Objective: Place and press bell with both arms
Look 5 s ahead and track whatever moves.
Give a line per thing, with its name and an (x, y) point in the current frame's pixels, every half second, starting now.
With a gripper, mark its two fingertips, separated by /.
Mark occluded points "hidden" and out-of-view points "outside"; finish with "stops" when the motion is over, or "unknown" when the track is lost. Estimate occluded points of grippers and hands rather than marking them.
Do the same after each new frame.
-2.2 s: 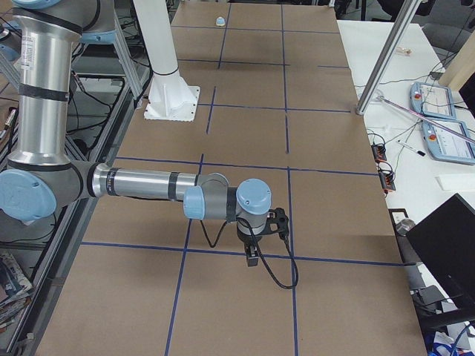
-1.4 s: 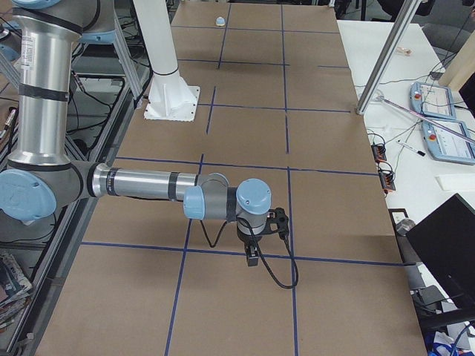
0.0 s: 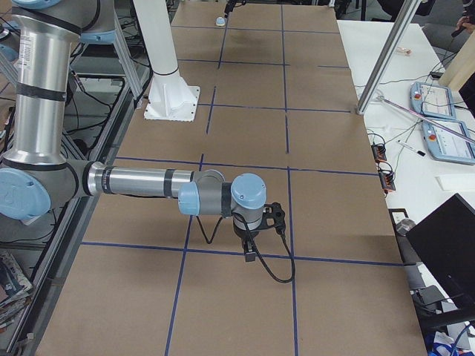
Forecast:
robot's left gripper: (228, 14)/(224, 20) (223, 17)/(218, 22) (221, 17)/(216, 23) (222, 17)/(217, 24) (223, 20)/(218, 26) (222, 23)/(217, 29) stops

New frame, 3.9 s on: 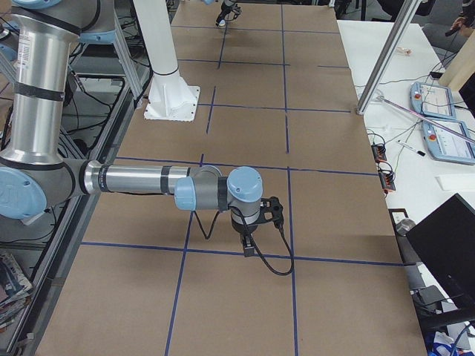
small blue bell: (220, 22) (220, 22) (220, 22) (227, 21) (237, 21) (246, 22) (254, 36) (261, 53) (267, 74) (273, 95) (277, 102)
robot's left gripper: (220, 22)/(214, 28) (219, 21)/(214, 27) (218, 23)/(214, 27) (220, 23)/(216, 27) (231, 21)/(227, 25) (245, 24)/(242, 29) (256, 35)/(254, 40) (254, 54)/(253, 59) (256, 73)/(257, 80) (268, 95)/(270, 102) (272, 102)/(274, 110)

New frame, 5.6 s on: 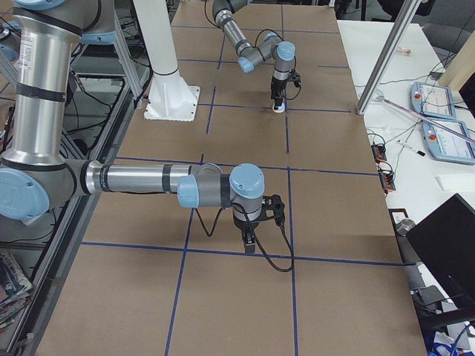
robot's left gripper: (271, 102)/(274, 111) (272, 99)/(275, 110) (273, 82)/(275, 93) (268, 56)/(267, 65) (269, 32)/(266, 40) (267, 12)/(263, 19) outside/(257, 6) outside/(257, 1) stops
robot's right gripper: (245, 223)/(249, 249) (245, 223)/(249, 249) (246, 223)/(250, 247) (250, 217)/(255, 242) (261, 204)/(268, 227) (273, 167)/(281, 188) (280, 121)/(286, 139) (279, 101)/(282, 116) (284, 92)/(285, 104) (285, 92)/(286, 97) (282, 98)/(282, 98)

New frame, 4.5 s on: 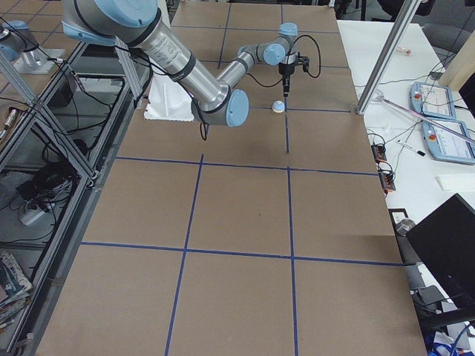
robot's right gripper: (285, 91)/(286, 97) (282, 98)/(282, 98) (281, 101)/(281, 101) (280, 103)/(280, 103) (279, 103)/(279, 103) (283, 97)/(283, 97) (295, 109)/(295, 109) (303, 139)/(303, 141) (301, 162)/(306, 177) (284, 202)/(291, 224) (261, 227)/(263, 252)

